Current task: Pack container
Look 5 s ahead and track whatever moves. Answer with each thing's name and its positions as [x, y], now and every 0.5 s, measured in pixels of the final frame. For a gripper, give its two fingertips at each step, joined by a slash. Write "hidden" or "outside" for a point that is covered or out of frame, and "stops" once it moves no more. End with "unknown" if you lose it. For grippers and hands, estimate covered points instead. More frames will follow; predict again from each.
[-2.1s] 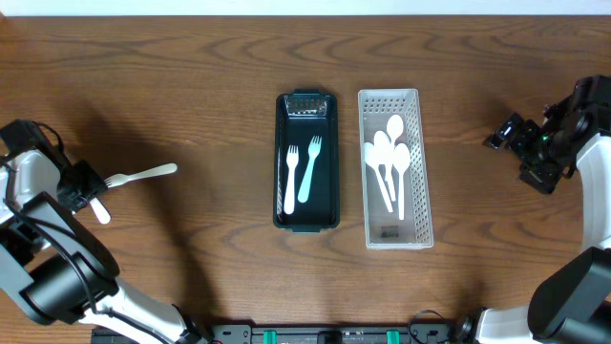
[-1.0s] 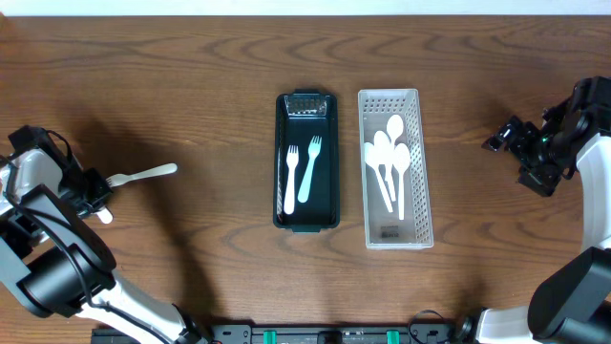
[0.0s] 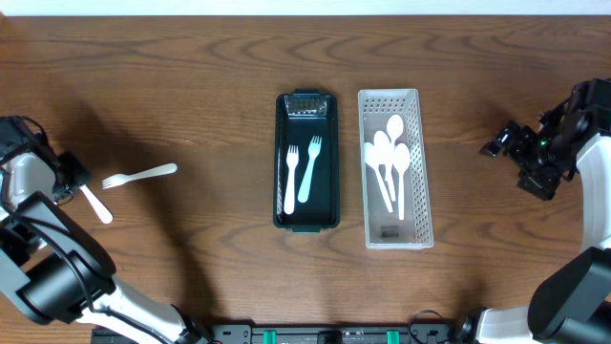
white plastic spoon: [89, 195] [89, 195] [90, 196] [89, 195] [152, 169] [274, 153] [312, 158] [320, 159] stops
robot's left gripper: [50, 188]/[73, 174] [64, 191]/[83, 179] [83, 199]/[91, 194] [90, 202]/[92, 201] [149, 151]/[152, 151] [288, 160]/[291, 161] [267, 150]/[294, 156] [146, 178]/[173, 168] [108, 191]/[123, 165] [112, 195]/[117, 166] [111, 189]/[113, 159]

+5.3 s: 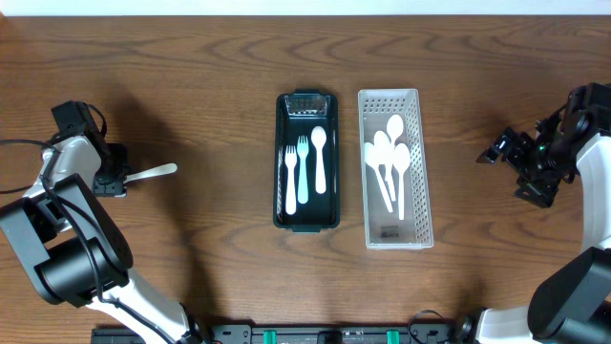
white plastic fork: [139, 175] [140, 176] [140, 177] [140, 174] [139, 169] [136, 172] [154, 196] [214, 175] [263, 160] [164, 168] hidden
robot's left gripper: [113, 188]/[115, 162] [108, 190]/[110, 170] [104, 196]/[105, 175] [114, 179]/[114, 158] [124, 174]/[125, 158] [125, 173]/[126, 168] [149, 192]/[150, 191] [231, 146]/[232, 146] [289, 138]/[295, 140] [260, 116]/[308, 131] [160, 150]/[210, 144]
robot's right gripper: [480, 160]/[514, 192] [479, 162]/[514, 195] [479, 163]/[514, 195] [479, 163]/[514, 195] [478, 165]/[513, 197] [478, 165]/[513, 198] [477, 162]/[511, 195] [478, 154]/[511, 186] [480, 147]/[512, 179] [467, 141]/[503, 168] [467, 139]/[503, 165]

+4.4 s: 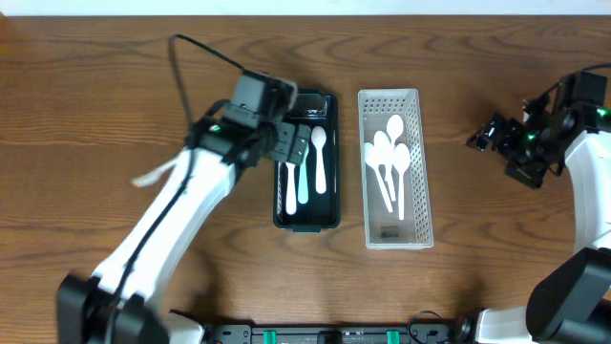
white plastic fork: [164, 168] hidden [155, 157] [155, 157] [155, 157] [156, 160] [160, 172] [174, 169] [224, 144] [281, 164] [316, 186]
robot's left gripper: [268, 122]/[313, 138] [178, 143]/[229, 143] [145, 159]/[171, 126] [154, 172]/[153, 132] [162, 169]/[152, 136] [161, 173]/[153, 152] [157, 185]/[153, 173] [161, 169]/[161, 167] [214, 133]/[216, 132] [294, 146]/[298, 147] [275, 143]/[318, 156]
robot's right gripper: [469, 142]/[504, 169] [467, 139]/[503, 165] [466, 140]/[503, 165] [460, 143]/[497, 167] [440, 148]/[478, 168] [437, 154]/[476, 175] [437, 155]/[476, 175] [437, 153]/[476, 174] [437, 151]/[476, 172] stops

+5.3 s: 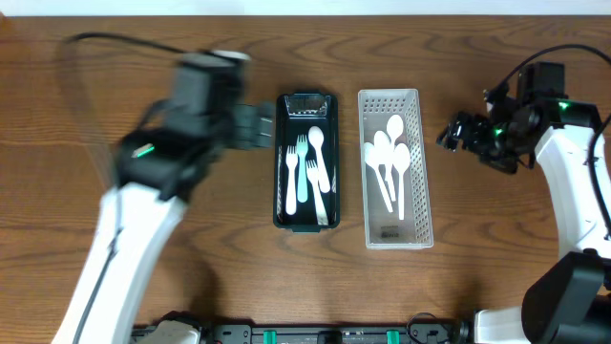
robot's left gripper: [219, 100]/[275, 108] [77, 132]/[142, 112] [83, 148]/[147, 127] [83, 148]/[147, 127] [83, 148]/[147, 127] [84, 148]/[147, 127] [84, 148]/[147, 127] [84, 148]/[147, 127] [84, 148]/[147, 127] [75, 190]/[145, 169] [136, 236]/[182, 214]
robot's right gripper: [440, 140]/[478, 157] [499, 72]/[559, 75] [491, 114]/[549, 117] [500, 136]/[562, 138] [509, 114]/[580, 112] [456, 212]/[510, 211] [442, 219]/[489, 220] stops

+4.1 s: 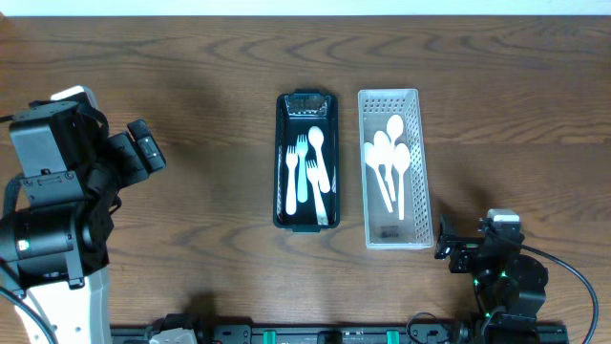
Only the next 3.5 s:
robot's left gripper: [83, 148]/[147, 127] [87, 205]/[152, 185] [141, 239]/[185, 217] [151, 247]/[193, 225] stops

